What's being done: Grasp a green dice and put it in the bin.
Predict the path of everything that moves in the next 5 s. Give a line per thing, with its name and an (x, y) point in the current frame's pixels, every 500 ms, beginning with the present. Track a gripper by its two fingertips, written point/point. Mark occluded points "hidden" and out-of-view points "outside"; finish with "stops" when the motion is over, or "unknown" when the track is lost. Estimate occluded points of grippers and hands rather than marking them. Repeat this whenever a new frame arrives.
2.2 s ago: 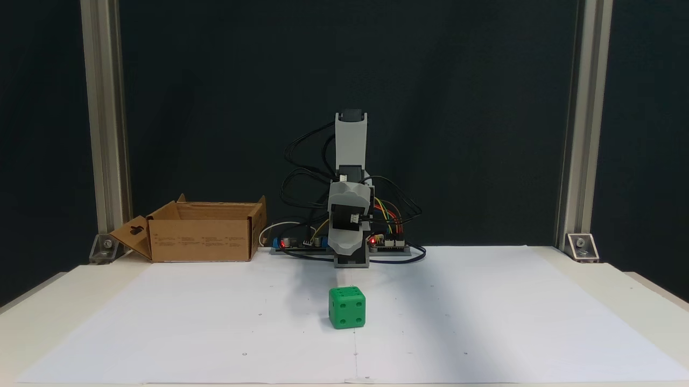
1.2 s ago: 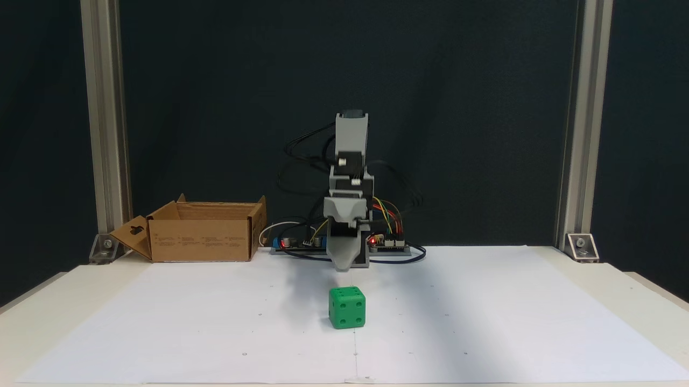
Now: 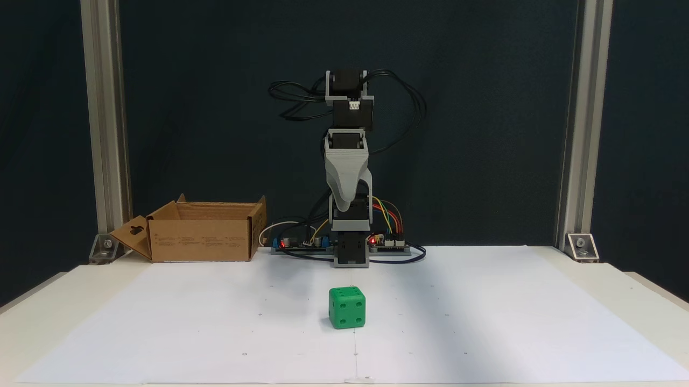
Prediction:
green dice: (347, 307) (347, 307) (347, 307) (347, 307) (347, 307) (347, 307) (347, 307) (347, 307) (347, 307) (345, 306) (343, 261)
gripper: (337, 198)/(349, 208) (361, 211)/(369, 216) (364, 229)/(373, 230) (347, 260)/(362, 256) (341, 265)/(357, 260) (341, 278)/(357, 270) (341, 300)/(357, 291) (334, 317)/(351, 305) (334, 332)/(351, 316) (342, 333)/(350, 325) (341, 293)/(348, 288)

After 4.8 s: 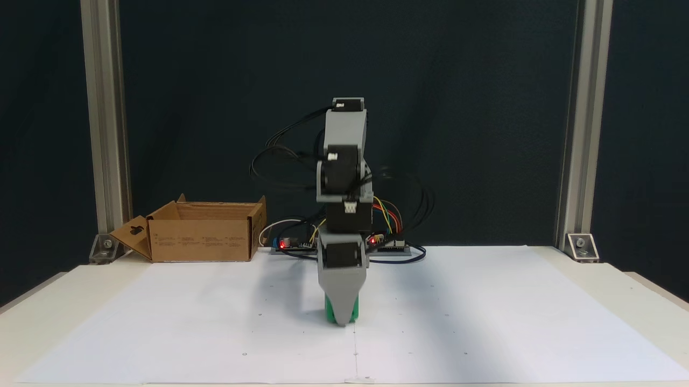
green dice: (342, 304) (343, 197) (308, 181) (246, 180) (217, 187) hidden hidden hidden hidden hidden hidden
gripper: (339, 325)/(346, 318) (341, 206)/(348, 212) (302, 181)/(314, 190) (201, 178)/(218, 186) (195, 187)/(204, 195) (188, 193)/(206, 208) (167, 162)/(189, 183) (185, 132)/(214, 166) (342, 110)/(346, 157) (333, 157)/(338, 200) (340, 62)/(343, 114)

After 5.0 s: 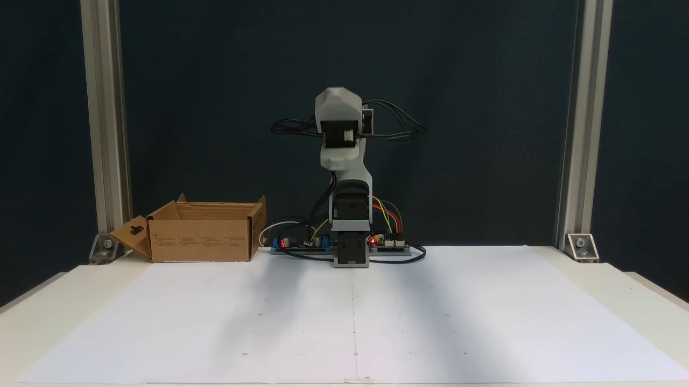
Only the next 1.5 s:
gripper: (340, 62)/(343, 114) (347, 54)/(349, 102) (347, 146)/(350, 194) (348, 174)/(351, 219)

